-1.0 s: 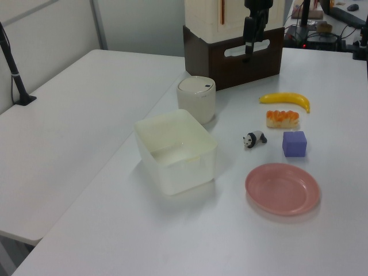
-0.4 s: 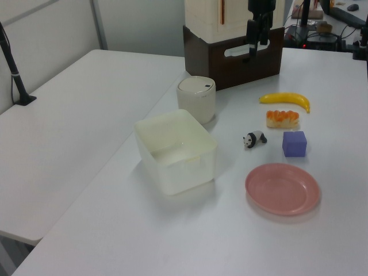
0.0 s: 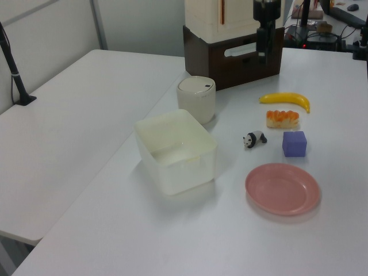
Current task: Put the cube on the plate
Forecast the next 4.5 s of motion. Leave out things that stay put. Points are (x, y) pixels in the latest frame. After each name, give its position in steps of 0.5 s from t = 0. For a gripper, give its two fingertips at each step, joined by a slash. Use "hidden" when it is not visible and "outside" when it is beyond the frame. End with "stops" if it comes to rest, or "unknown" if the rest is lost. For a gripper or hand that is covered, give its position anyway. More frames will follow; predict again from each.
purple cube: (294, 144) (294, 144) (294, 144) (294, 144) (294, 143) (288, 138) (287, 155) (283, 183) stops
gripper: (268, 52)/(262, 62) (281, 78)/(282, 90) (292, 107)/(297, 119) (293, 121)/(299, 134) (294, 134)/(300, 144) (290, 130)/(294, 138) (284, 142)/(290, 152) (284, 161)/(298, 180) (268, 132)/(277, 150) (268, 59)/(263, 73)

